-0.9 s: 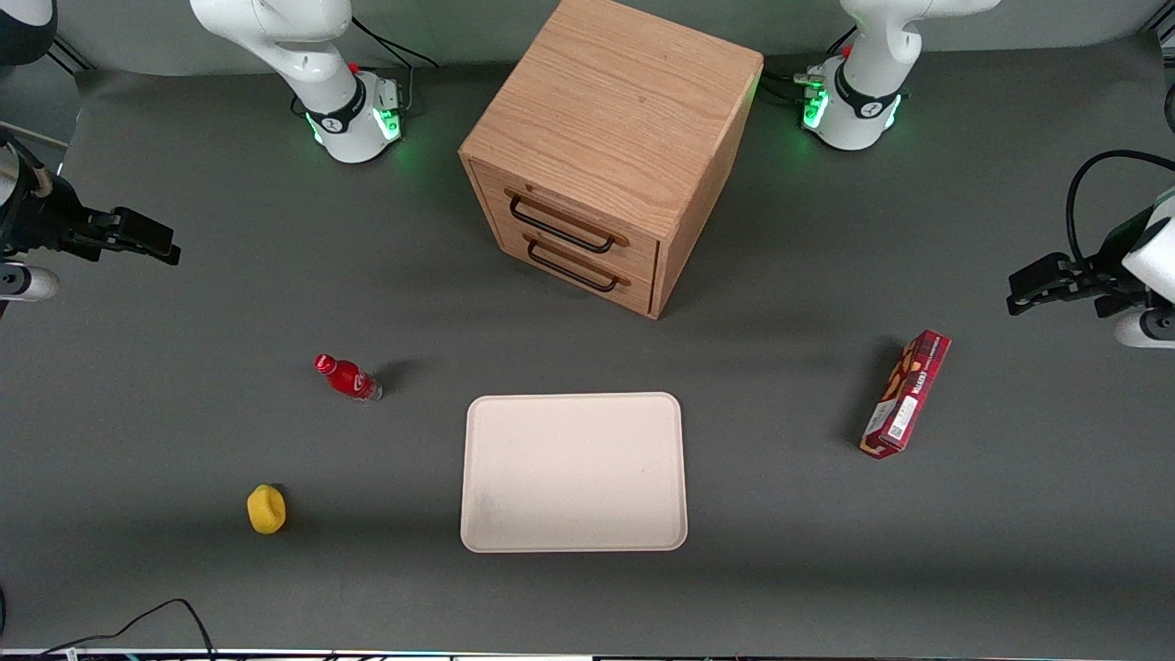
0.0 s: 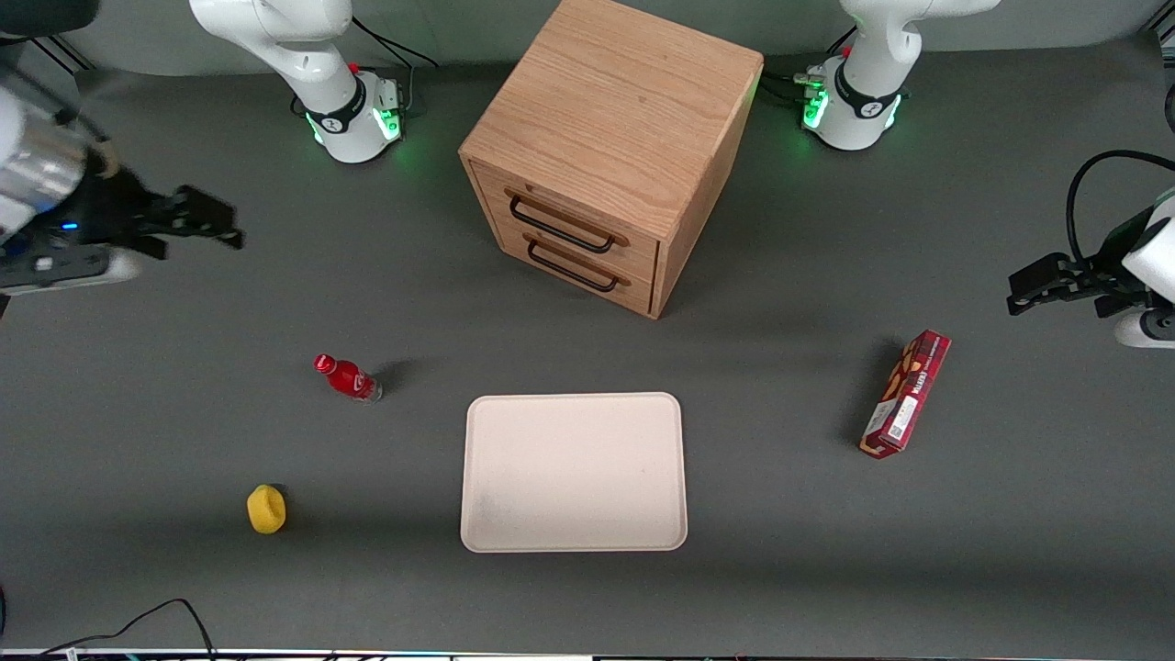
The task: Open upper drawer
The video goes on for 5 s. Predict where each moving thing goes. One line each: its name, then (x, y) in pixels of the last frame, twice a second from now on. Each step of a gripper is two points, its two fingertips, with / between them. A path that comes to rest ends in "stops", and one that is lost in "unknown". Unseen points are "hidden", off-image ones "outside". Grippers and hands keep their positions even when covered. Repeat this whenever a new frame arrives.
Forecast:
wooden upper drawer with black handle: (599, 158) (599, 158) (599, 158) (599, 158) (599, 158) (596, 163) (580, 194) (567, 219) (561, 229) (553, 244) (545, 259)
gripper: (169, 253)/(239, 243) (359, 246)/(407, 195) (481, 261)/(507, 202) (522, 270)/(546, 217) (538, 271)/(562, 219) (542, 285)/(565, 234) (519, 335)/(546, 285) (495, 361)/(524, 310) (494, 362)/(523, 312) (501, 367)/(529, 317) (484, 393)/(515, 344)

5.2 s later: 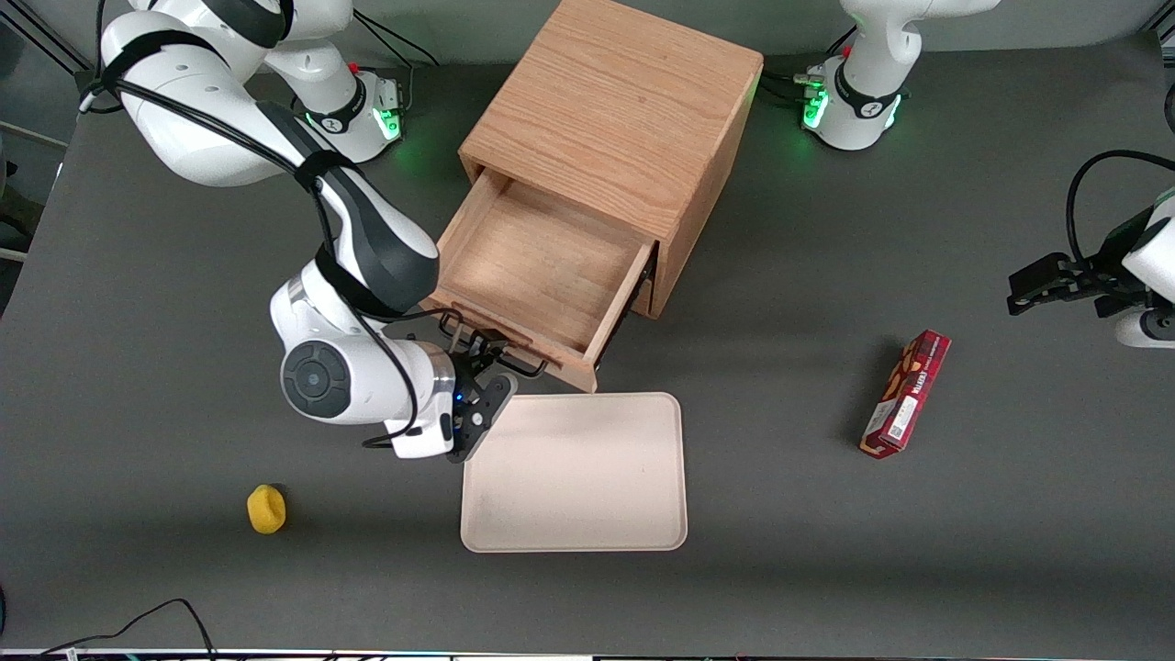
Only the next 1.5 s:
wooden upper drawer with black handle: (542, 264) (528, 286) stops
gripper: (475, 404)/(506, 356) (445, 430)/(481, 381) (346, 373)/(407, 325) (155, 249)/(235, 236)

